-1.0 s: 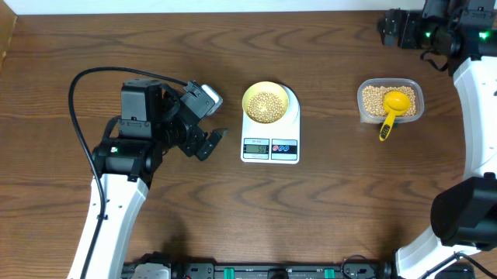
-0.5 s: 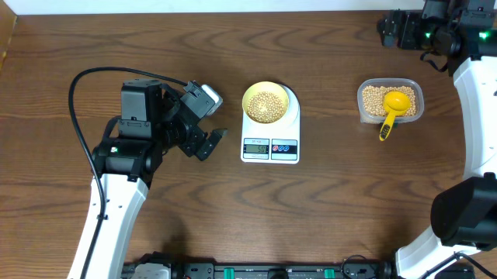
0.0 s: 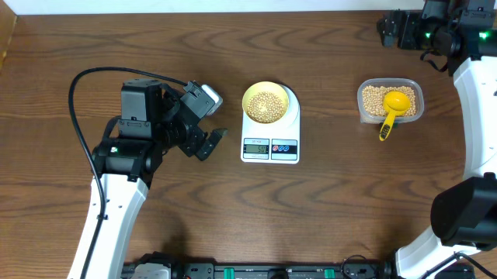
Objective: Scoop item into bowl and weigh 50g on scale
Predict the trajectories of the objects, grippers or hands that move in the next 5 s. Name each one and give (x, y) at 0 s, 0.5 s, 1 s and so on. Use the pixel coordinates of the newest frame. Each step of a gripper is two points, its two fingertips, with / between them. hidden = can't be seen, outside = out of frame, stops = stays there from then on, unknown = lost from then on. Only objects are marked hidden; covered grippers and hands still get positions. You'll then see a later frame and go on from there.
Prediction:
robot's right gripper: (378, 24)/(417, 26) (378, 24)/(417, 26) (379, 24)/(417, 26) (374, 52)/(411, 56) (368, 87)/(416, 79) (403, 114)/(462, 105) (384, 130)/(435, 124) (371, 147)/(419, 139) (369, 153)/(416, 146) (364, 159)/(409, 151) (364, 159)/(409, 151)

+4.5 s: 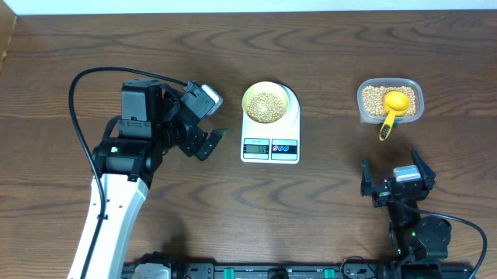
robot's left gripper: (195, 101)/(224, 130) (195, 101)/(224, 130) (195, 101)/(224, 130) (195, 101)/(224, 130) (195, 101)/(224, 130) (192, 102)/(222, 133) (160, 115)/(203, 134) (143, 145)/(186, 152) (142, 156)/(184, 159) (146, 162)/(186, 165) (145, 162)/(185, 165)

